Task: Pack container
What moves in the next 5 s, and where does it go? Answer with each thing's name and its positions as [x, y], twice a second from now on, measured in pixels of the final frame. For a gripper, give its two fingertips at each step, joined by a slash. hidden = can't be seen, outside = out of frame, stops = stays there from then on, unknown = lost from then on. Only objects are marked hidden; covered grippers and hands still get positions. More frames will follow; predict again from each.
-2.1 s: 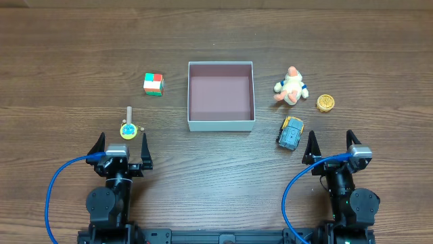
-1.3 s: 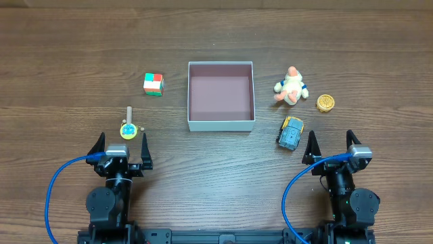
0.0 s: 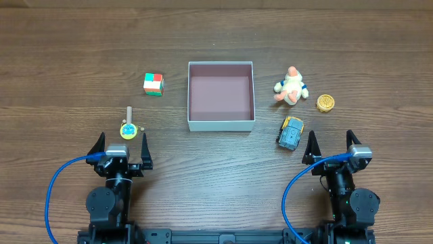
robot's right gripper: [312, 133]/[347, 132] [311, 133]/[346, 131] [300, 137]/[333, 130] [310, 107]/[345, 105] [299, 112]/[329, 118] [302, 115]/[334, 125] [282, 119]/[314, 124] [292, 130]/[323, 140] [285, 125]/[316, 135] [283, 126]/[312, 138] [283, 120]/[309, 138]

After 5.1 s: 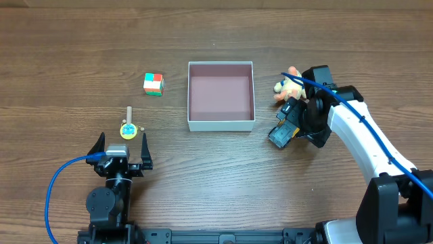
yellow and grey toy truck: [285, 133] [285, 133] [286, 133] [288, 133] [282, 122] [261, 100] [246, 90] [242, 96] [239, 101] [214, 99] [206, 98]
robot's right gripper: [283, 119]/[310, 138] [273, 128]/[301, 144] [276, 129]/[297, 140] [281, 132]/[296, 139] [285, 115]/[300, 122] [263, 76]/[280, 80] [236, 90]/[253, 88] [233, 98]/[249, 96] [232, 100]/[248, 98] [231, 102]/[252, 100] [280, 59]/[315, 65]

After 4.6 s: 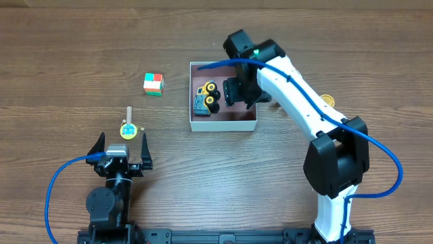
white plush duck: [292, 87] [292, 87] [292, 87] [293, 88] [297, 89] [284, 64] [234, 78] [233, 88] [231, 98] [230, 108] [230, 108]
robot's right gripper: [232, 103]/[257, 99] [292, 55]/[326, 63] [291, 69]/[324, 72] [285, 87]/[315, 90] [296, 92]/[302, 92] [285, 65]/[291, 65] [234, 79]/[241, 78] [232, 88]/[245, 88] [238, 90]/[258, 89] [233, 83]/[252, 83] [262, 68]/[296, 70]

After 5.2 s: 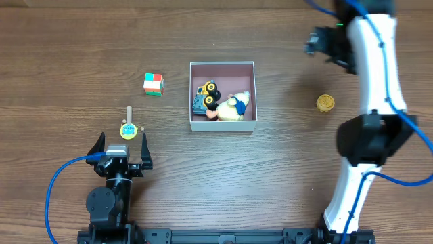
round yellow cookie-like toy: [325, 103] [325, 103] [325, 103] [325, 103] [325, 103] [325, 103] [327, 104] [328, 103] [330, 95] [297, 80] [253, 78]
robot's right gripper: [312, 56]/[344, 70] [322, 89]/[348, 106] [309, 99]/[335, 115] [310, 95]/[336, 110] [315, 97]/[342, 111] [316, 101]/[338, 112] [317, 101]/[336, 111] [320, 104]/[335, 111] [321, 104]/[335, 111] [296, 75]/[312, 80] [239, 82]/[256, 82]

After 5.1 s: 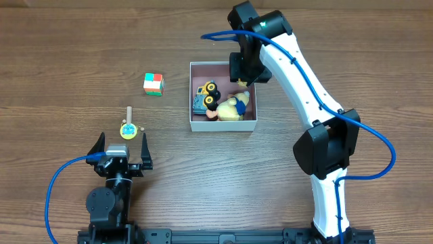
round yellow cookie-like toy: [244, 78] [243, 87] [240, 85] stops
robot's left gripper: [106, 134]/[143, 135] [106, 134]/[143, 135] [106, 134]/[143, 135] [106, 134]/[143, 135] [106, 134]/[143, 135] [111, 132]/[149, 136] [103, 129]/[145, 136] [113, 105]/[151, 113] [113, 75]/[148, 76] [130, 63]/[163, 63] [136, 78]/[166, 78]
robot's right gripper: [236, 80]/[253, 80] [231, 75]/[257, 75] [292, 52]/[325, 64] [340, 71]/[368, 90] [342, 77]/[369, 96] stops

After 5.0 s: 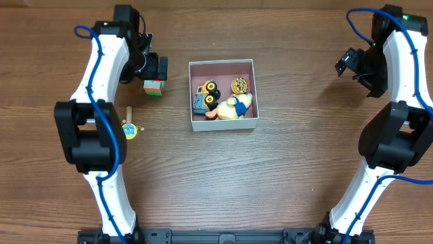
multicoloured puzzle cube: [154, 84] [154, 84] [153, 84] [152, 84] [156, 77] [163, 64] [207, 63] [220, 64] [222, 73] [220, 79] [221, 79]
robot's left gripper: [136, 78]/[166, 78] [137, 83]/[166, 83] [138, 82]/[167, 84] [145, 80]/[160, 82] [146, 81]/[159, 82] [148, 59]/[162, 61] [210, 58]/[222, 65] [217, 55]/[230, 62] [221, 66]/[235, 74] [214, 65]/[240, 80] [160, 55]/[196, 63]
robot's right gripper: [341, 76]/[367, 95] [341, 76]/[367, 95] [341, 76]/[367, 95] [341, 76]/[367, 95] [342, 69]/[368, 88] stops

